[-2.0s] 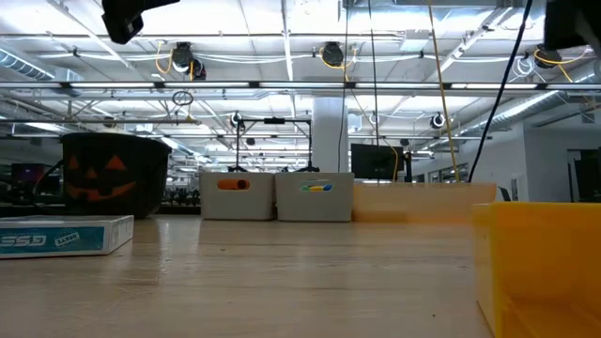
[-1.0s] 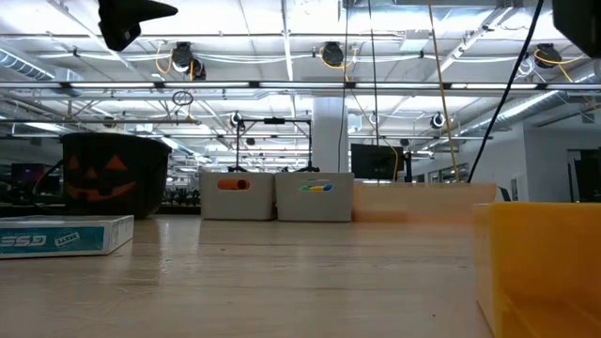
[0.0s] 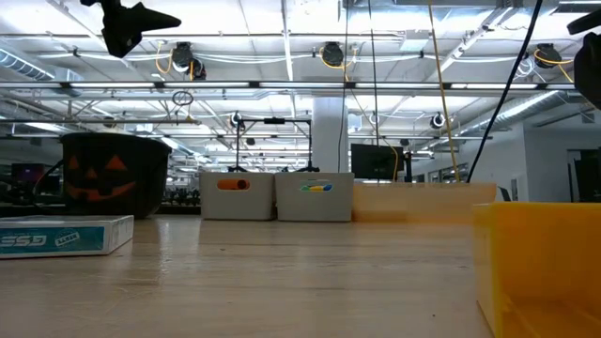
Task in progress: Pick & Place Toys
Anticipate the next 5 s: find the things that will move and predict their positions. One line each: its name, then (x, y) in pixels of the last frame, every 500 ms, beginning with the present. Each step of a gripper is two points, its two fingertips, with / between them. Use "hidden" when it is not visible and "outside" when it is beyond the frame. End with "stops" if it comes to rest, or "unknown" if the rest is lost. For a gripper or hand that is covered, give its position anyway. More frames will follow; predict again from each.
robot's left gripper: (184, 24)/outside (183, 24)/outside (183, 24)/outside (183, 24)/outside (183, 24)/outside (186, 8)/outside (222, 4)/outside outside outside outside outside
robot's right gripper: outside outside outside outside outside (408, 50)/(420, 73) outside outside outside outside outside

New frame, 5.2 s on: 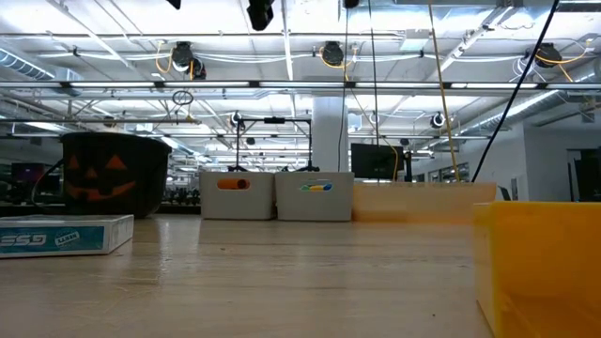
blue toy: hidden hidden hidden hidden hidden (308, 21) (321, 100) (318, 150) (316, 177) (320, 184) (320, 185)
robot's left gripper: outside outside outside outside outside (312, 28)/(312, 11) (325, 119)/(331, 109) (312, 163)/(321, 158) (308, 180)/(317, 178) (309, 187)/(315, 186) (308, 189)/(314, 187)
robot's right gripper: outside outside outside outside outside outside outside/(383, 10) (389, 50)/(401, 71) (390, 54)/(403, 75) stops

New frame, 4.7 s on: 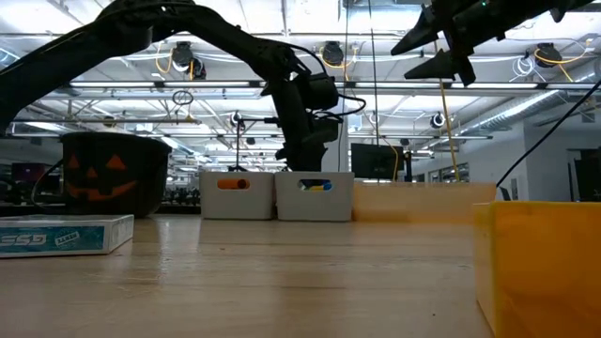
robot's left gripper: (308, 189)/(314, 187) (308, 189)/(315, 187) (311, 171)/(325, 168) (313, 93)/(326, 87) (287, 0)/outside (276, 8)/outside (220, 6)/outside outside outside outside (189, 9)/outside
robot's right gripper: (391, 55)/(403, 76) (391, 55)/(403, 76) (391, 55)/(403, 76) (391, 55)/(403, 76) (391, 55)/(403, 76) (390, 53)/(403, 77) (383, 64)/(398, 90) outside/(341, 29) outside/(347, 4) outside/(402, 16) outside/(444, 137)

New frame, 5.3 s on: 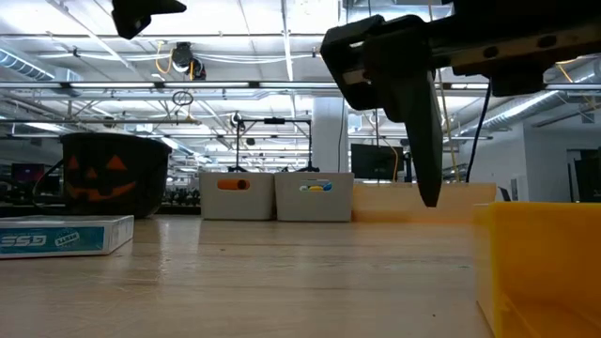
yellow toy building block: (548, 274) (548, 274) (544, 274) (539, 266) (533, 262) (524, 269) (515, 277) (511, 280) (512, 280) (515, 280) (459, 269)
robot's left gripper: (189, 10)/outside (188, 13)/outside (189, 15)/outside (188, 15)/outside (188, 15)/outside (188, 15)/outside (185, 22)/outside (184, 24)/outside (182, 26)/outside (185, 31)/outside (185, 32)/outside
robot's right gripper: outside/(439, 201) outside/(467, 243) (592, 239)/(457, 228) outside/(480, 228) (551, 224)/(514, 223) (548, 200)/(477, 202) outside/(433, 102) outside/(387, 165) outside/(396, 232) outside/(444, 230) (535, 246)/(426, 239)

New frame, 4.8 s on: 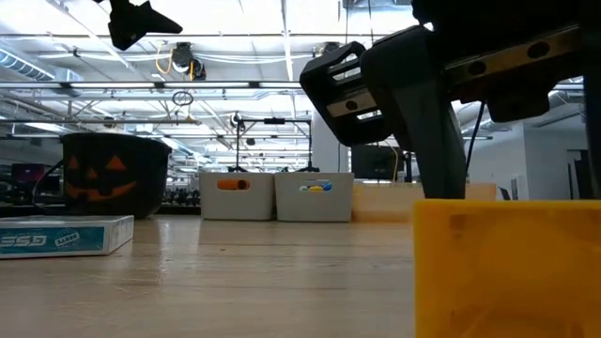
yellow toy building block: (516, 280) (372, 253) (287, 225) (284, 190) (288, 106) (292, 39) (296, 44) (296, 45) (297, 47) (296, 47) (297, 39)
robot's left gripper: (185, 32)/outside (185, 32)/outside (184, 32)/outside (185, 31)/outside (204, 15)/outside (267, 38)/outside (279, 47)/(284, 3) (282, 55)/(287, 13) (293, 56)/(298, 19) (294, 42)/(295, 32) (295, 30)/(295, 29)
robot's right gripper: outside/(462, 232) (405, 232)/(354, 233) (307, 226)/(298, 228) (283, 176)/(282, 183) (281, 67)/(284, 75) (293, 30)/(297, 38) (296, 36)/(301, 43) (295, 36)/(299, 41) (295, 37)/(299, 42) (295, 37)/(299, 42) (293, 32)/(297, 39)

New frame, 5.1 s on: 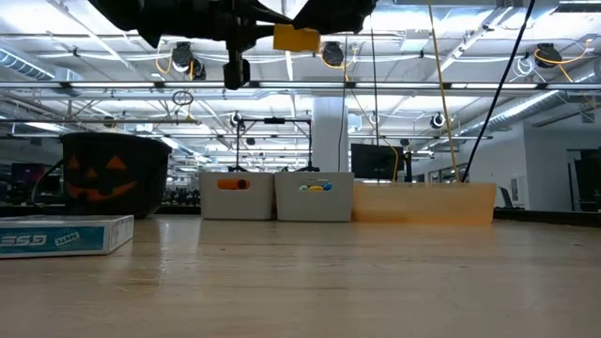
yellow toy building block: (297, 38) (297, 5) (298, 1) (298, 0) (298, 0) (299, 1) (305, 9) (310, 16) (313, 50) (313, 103) (306, 147)
robot's left gripper: (294, 26)/(294, 24) outside outside outside outside outside outside (283, 22)/outside (266, 30)/(260, 5) (263, 20)/outside outside
robot's right gripper: (294, 26)/(299, 35) (304, 1)/(310, 15) outside outside/(294, 4) outside/(293, 4) outside/(293, 3) (290, 3)/(294, 7) (297, 16)/(302, 21) (318, 57)/(323, 63) (309, 102)/(313, 108) (311, 152)/(314, 156)

